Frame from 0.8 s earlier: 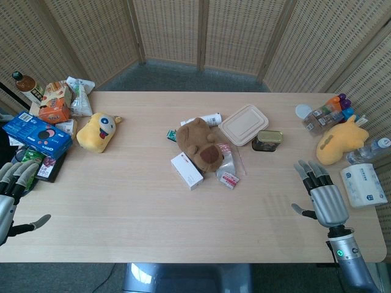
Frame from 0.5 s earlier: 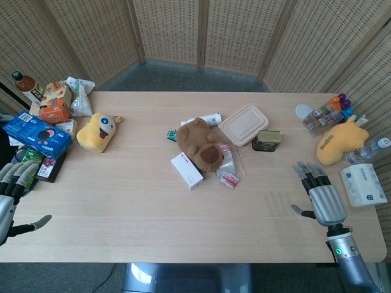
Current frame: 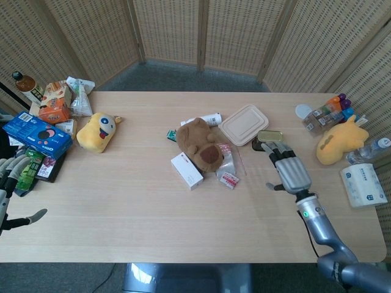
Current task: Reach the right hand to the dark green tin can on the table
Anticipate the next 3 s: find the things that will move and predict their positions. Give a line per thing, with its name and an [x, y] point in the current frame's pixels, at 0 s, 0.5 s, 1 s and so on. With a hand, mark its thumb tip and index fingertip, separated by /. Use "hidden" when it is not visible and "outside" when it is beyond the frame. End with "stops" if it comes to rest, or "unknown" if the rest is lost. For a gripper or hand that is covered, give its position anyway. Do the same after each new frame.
dark green tin can: [268, 141] [268, 141] [268, 141] [268, 150] [268, 149] [260, 141] [255, 128]
left robot hand: [46, 210]/[29, 158] [40, 207]/[23, 156] [39, 205]/[22, 155] [37, 203]/[17, 154] [39, 204]/[20, 154] [41, 206]/[22, 155] [41, 207]/[24, 157]
right robot hand: [267, 184]/[262, 145] [258, 161]/[255, 124] [262, 155]/[260, 119] [267, 158]/[260, 133] [270, 154]/[260, 134] [262, 146]/[251, 127] [256, 134]/[247, 113]

